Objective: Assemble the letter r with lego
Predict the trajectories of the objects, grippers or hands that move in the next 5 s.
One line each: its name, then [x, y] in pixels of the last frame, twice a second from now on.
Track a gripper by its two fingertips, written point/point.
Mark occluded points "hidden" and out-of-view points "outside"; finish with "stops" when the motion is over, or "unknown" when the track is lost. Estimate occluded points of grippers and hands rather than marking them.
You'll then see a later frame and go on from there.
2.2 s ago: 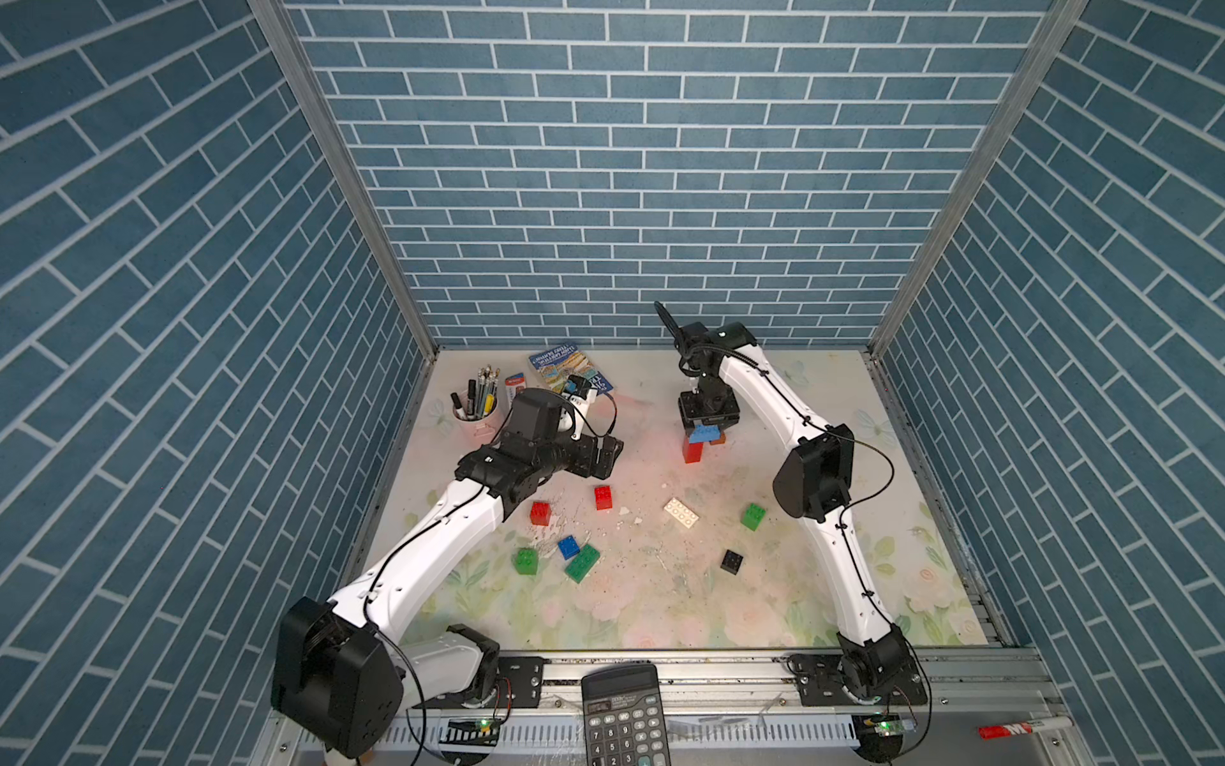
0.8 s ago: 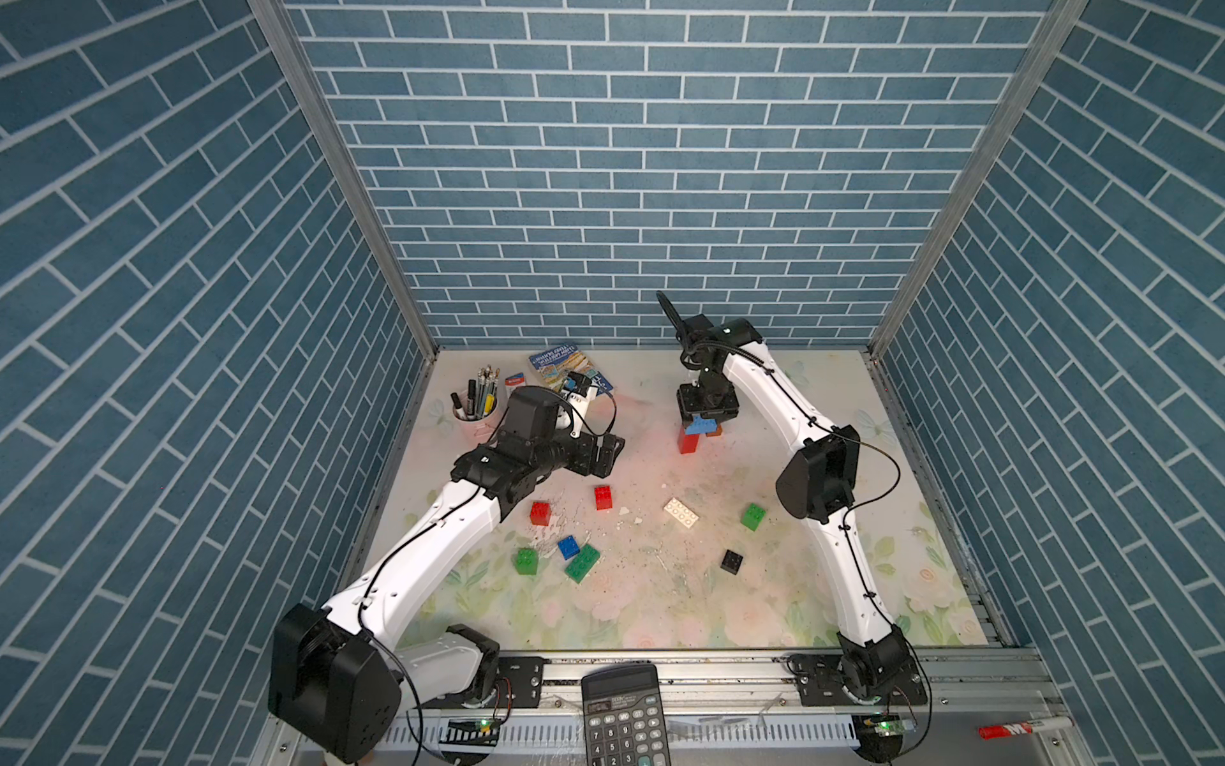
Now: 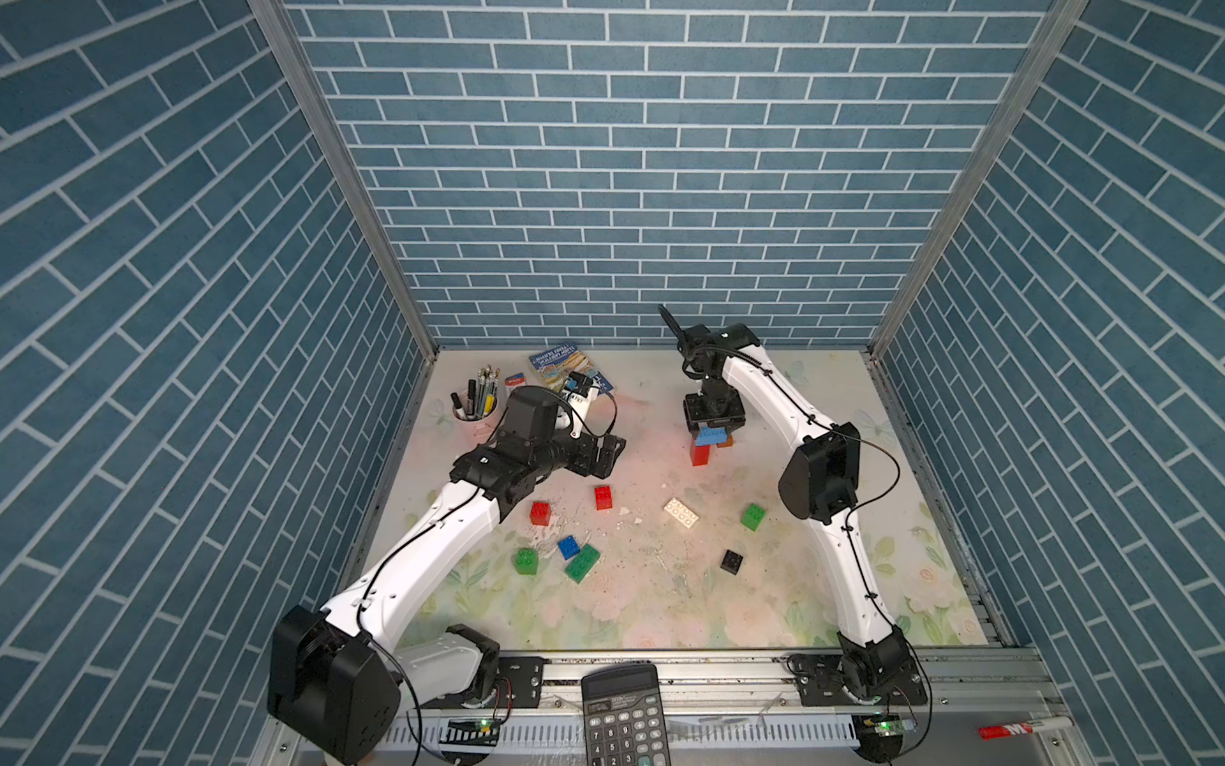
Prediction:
red, blue and orange lego assembly: [708, 444] [708, 444] [708, 444] [708, 444] [708, 444] [708, 444] [708, 444] [709, 439] [709, 428] stops
robot's left gripper: [580, 426]/[624, 443] [581, 428]/[623, 447] [615, 412]/[650, 435] [655, 423]/[684, 450] [680, 423]/[706, 451] [694, 418]/[717, 443] [697, 419]/[717, 442] [697, 427]/[716, 448] [702, 431]/[712, 440] [700, 409]/[711, 409] [690, 413]/[700, 407]
robot's right gripper: [695, 435]/[724, 432] [687, 428]/[724, 425] [711, 416]/[759, 414] [749, 442]/[797, 453] [757, 445]/[803, 459] [771, 447]/[818, 460] [774, 441]/[820, 455] [774, 440]/[820, 453] [774, 444]/[819, 457] [770, 456]/[814, 471] [776, 457]/[820, 473]

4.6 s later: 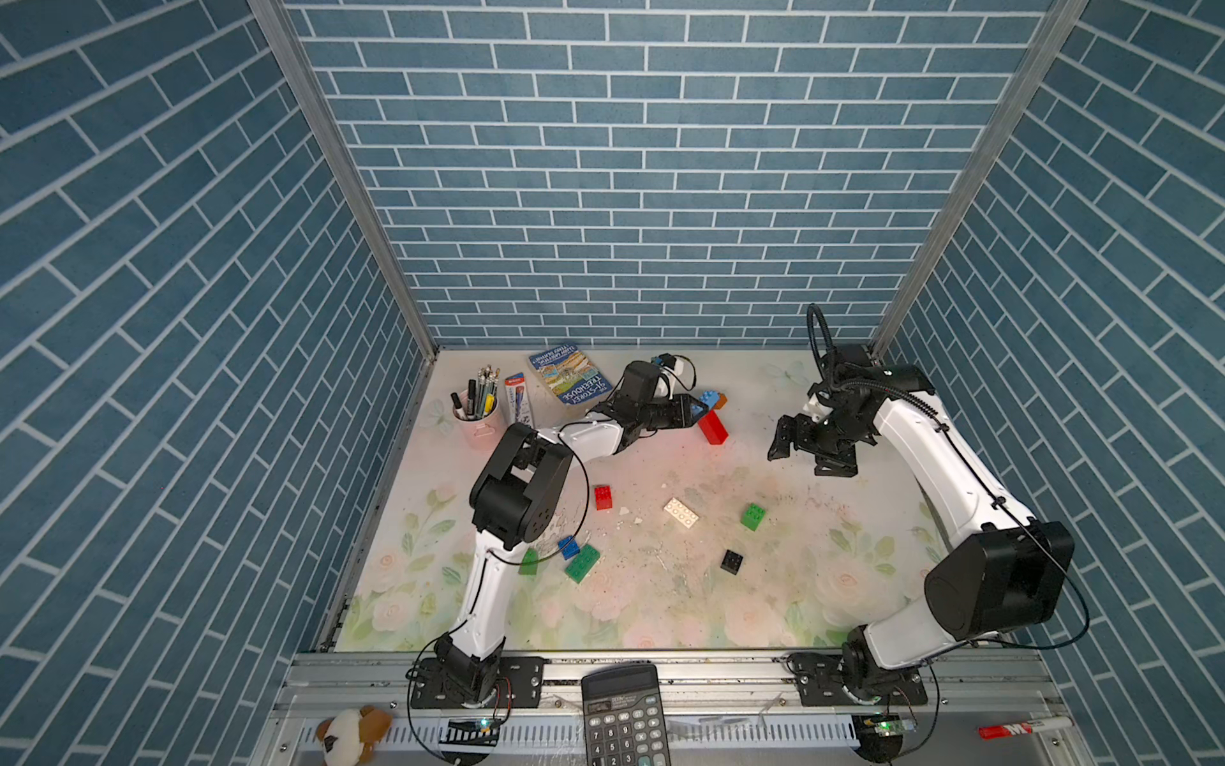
robot's left gripper: [697, 409]/[708, 408] [689, 413]/[701, 406] [665, 429]/[687, 416] [613, 381]/[656, 380] [573, 387]/[623, 393] [556, 400]/[606, 407] [540, 413]/[591, 419] [533, 425]/[584, 429] [539, 480]/[585, 473] [567, 492]/[612, 485] [575, 497]/[614, 490]
robot's right gripper: [771, 456]/[814, 472] [776, 457]/[820, 474] [776, 449]/[809, 460] [758, 415]/[772, 420] [743, 410]/[756, 415] [723, 429]/[736, 433] [714, 435]/[727, 439] [714, 428]/[738, 435] [731, 443]/[772, 452] [743, 460]/[785, 470] [750, 479]/[793, 489]

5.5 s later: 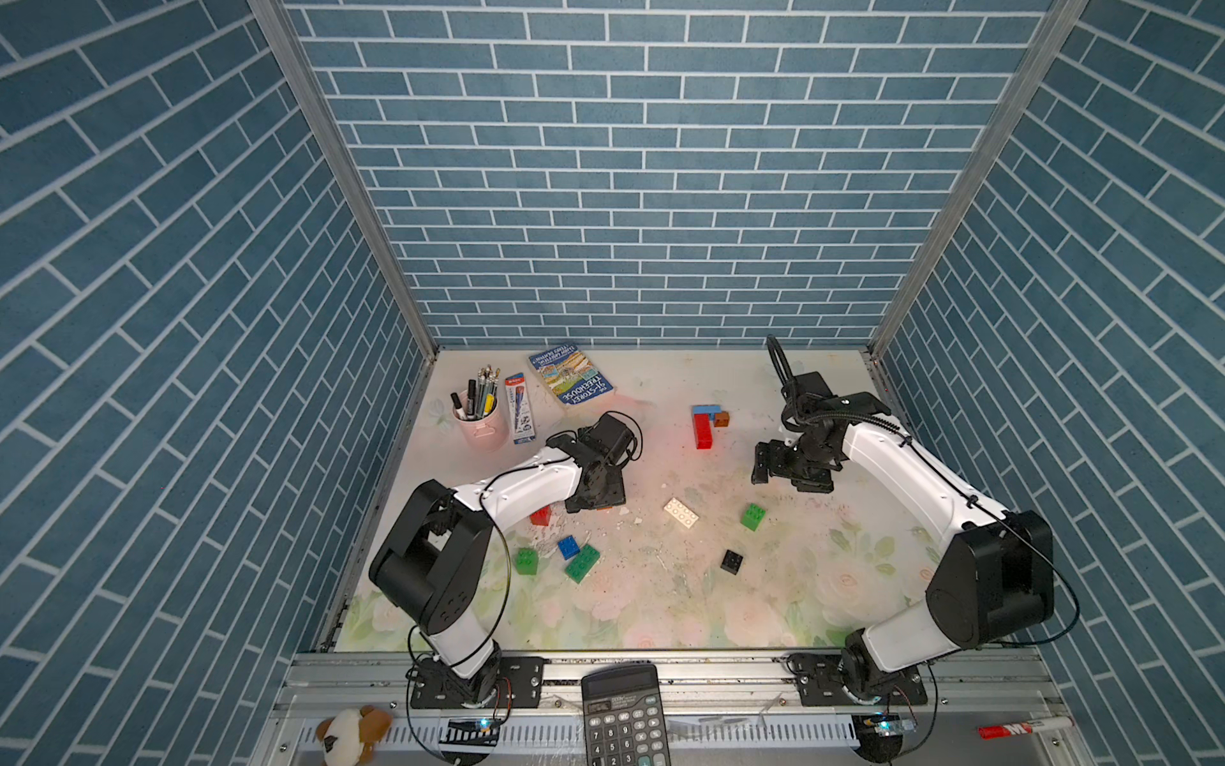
small red lego brick: hidden hidden [603, 498] [605, 498] [622, 477] [637, 462] stops
small green lego brick: [752, 515] [752, 515] [752, 515] [752, 515] [752, 515] [752, 515] [752, 515] [752, 515] [751, 515] [746, 506] [731, 472]
robot's left gripper: [584, 501]/[614, 496] [583, 504]/[612, 500] [595, 492]/[622, 490] [595, 498]/[620, 495] [612, 479]/[627, 478] [633, 462]/[648, 461] [633, 465]/[662, 462] [605, 441]/[652, 440] [529, 431]/[579, 427] [527, 430]/[577, 427] [520, 448]/[570, 445]
robot's right gripper: [753, 480]/[796, 488] [754, 477]/[796, 483] [760, 481]/[803, 488] [765, 479]/[809, 487] [762, 452]/[805, 458] [770, 477]/[814, 483] [770, 484]/[819, 493] [759, 489]/[794, 501] [744, 505]/[771, 515] [741, 514]/[761, 521] [728, 480]/[743, 484]

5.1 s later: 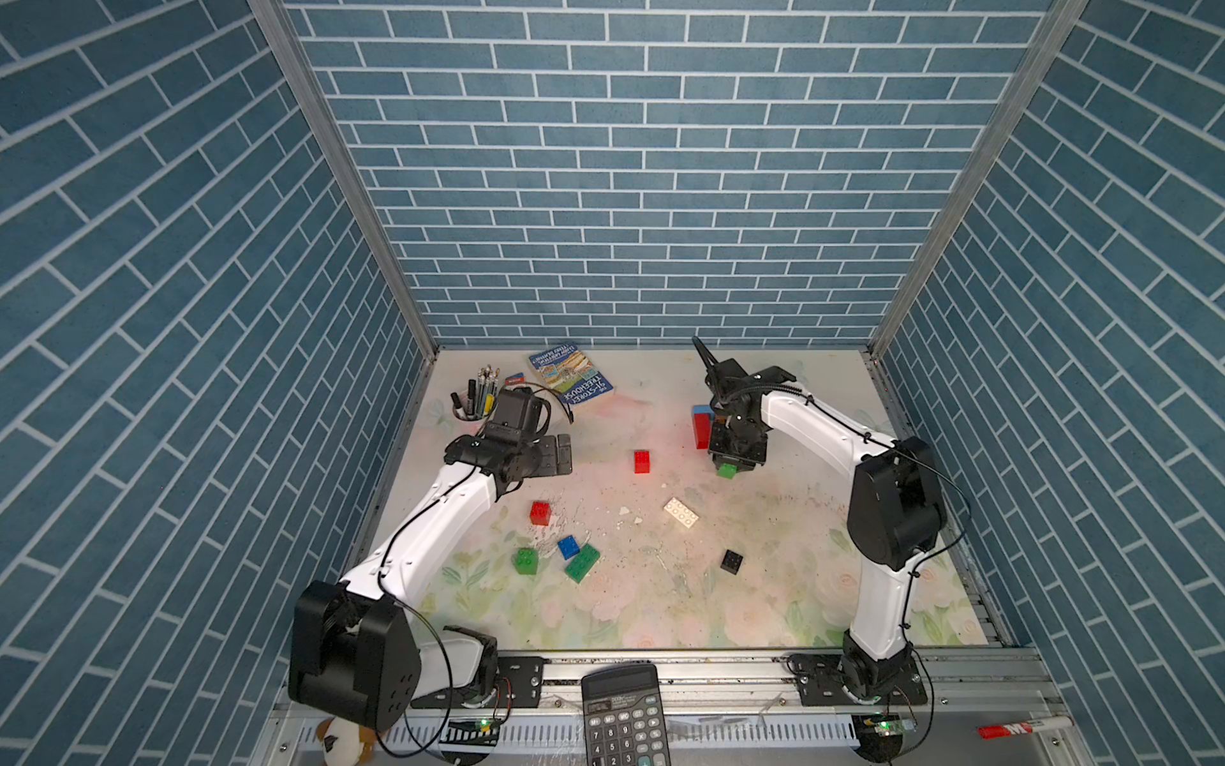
small red lego brick: [641, 462] [641, 462] [641, 462] [641, 462] [641, 462] [645, 467] [649, 474] [654, 481] stops
small green lego brick: [727, 465] [664, 435] [671, 446] [692, 461] [743, 476] [756, 484] [761, 490] [767, 497] [764, 497] [723, 476] [694, 469]
robot's left gripper: [516, 457]/[566, 453] [511, 474]/[561, 467] [510, 472]/[560, 467] [561, 451]/[591, 449] [616, 441]/[624, 439] [636, 442]/[643, 440] [639, 456]/[644, 454] [651, 466]/[657, 465] [652, 466]/[665, 464] [583, 430]/[625, 426] [528, 489]/[577, 486]
robot's right gripper: [718, 467]/[733, 470] [656, 435]/[670, 435] [637, 448]/[652, 448] [684, 460]/[700, 459] [737, 479]/[754, 480] [756, 484]/[772, 485] [757, 491]/[774, 492] [760, 496]/[777, 498] [762, 498]/[779, 499] [719, 473]/[735, 472] [670, 467]/[685, 464]

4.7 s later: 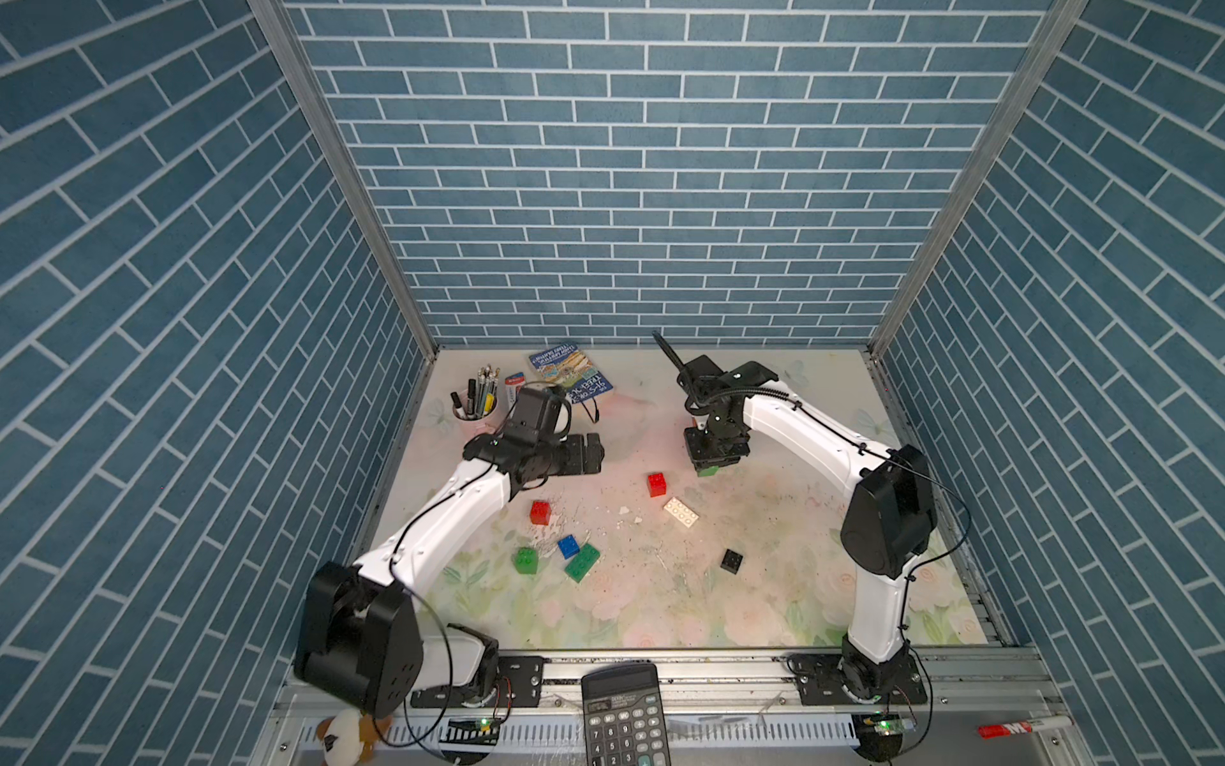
small green lego brick: [706, 467] [686, 470] [666, 474] [660, 477] stops
robot's left gripper: [559, 456]/[603, 453] [521, 489]/[570, 486] [530, 498]/[576, 490] [533, 492]/[579, 484] [535, 490]/[581, 482] [537, 479]/[583, 474] [537, 479]/[584, 475] [536, 474]/[584, 473] stops
robot's right gripper: [698, 468]/[713, 466] [660, 473]/[675, 469] [649, 475]/[663, 471] [652, 481]/[665, 476] stops

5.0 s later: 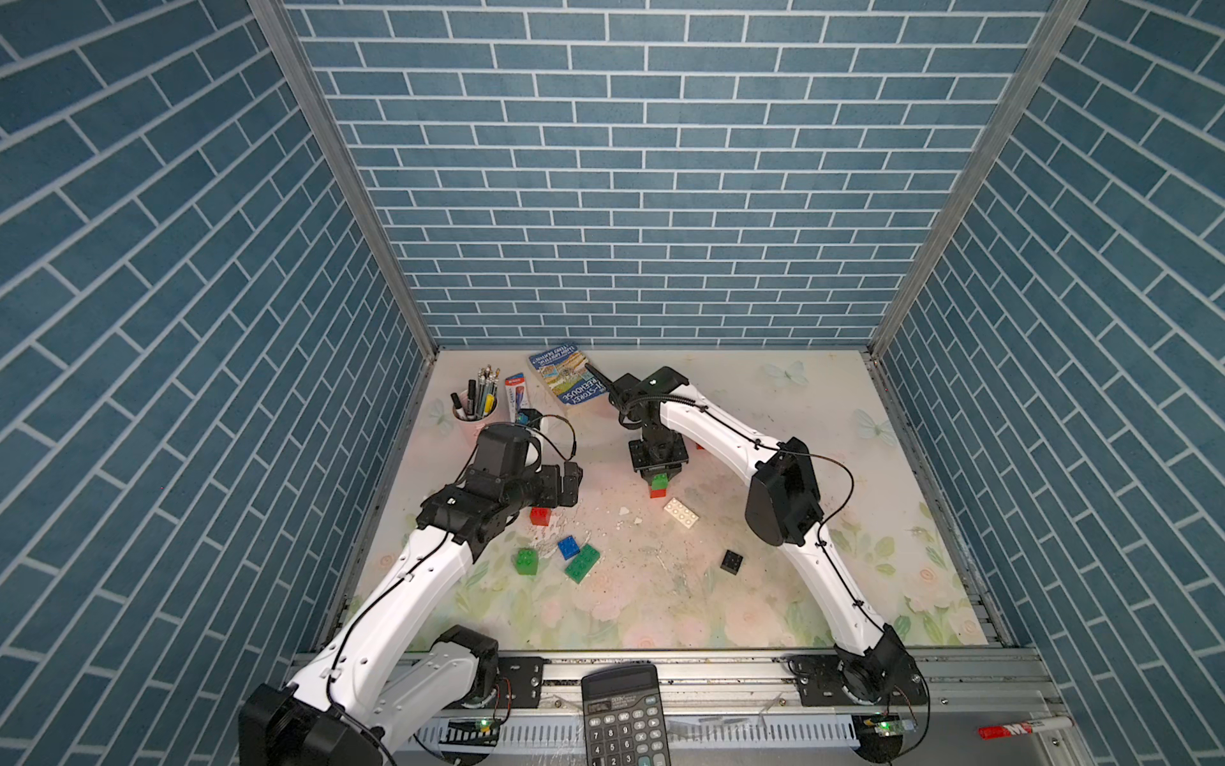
small green lego brick: [658, 481] [660, 488] [655, 477] [658, 479] [663, 479] [670, 483] [667, 483] [669, 483] [678, 489] [687, 496] [727, 498]
robot's left gripper: [533, 470]/[581, 473] [532, 466]/[581, 470] [530, 467]/[580, 470] [532, 466]/[581, 469] [565, 480]/[600, 477] [597, 485]/[629, 480] [617, 480]/[648, 472] [629, 477]/[658, 470] [630, 481]/[658, 474] [609, 471]/[644, 465] [601, 472]/[637, 466]
robot's right gripper: [650, 485]/[665, 482] [651, 493]/[666, 491] [648, 478]/[663, 476] [651, 482]/[666, 479] [653, 494]/[668, 492] [661, 487]/[676, 486] [656, 487]/[670, 486] [656, 487]/[671, 486] [658, 489]/[673, 488] [677, 498]/[692, 497] [718, 502]/[732, 501]

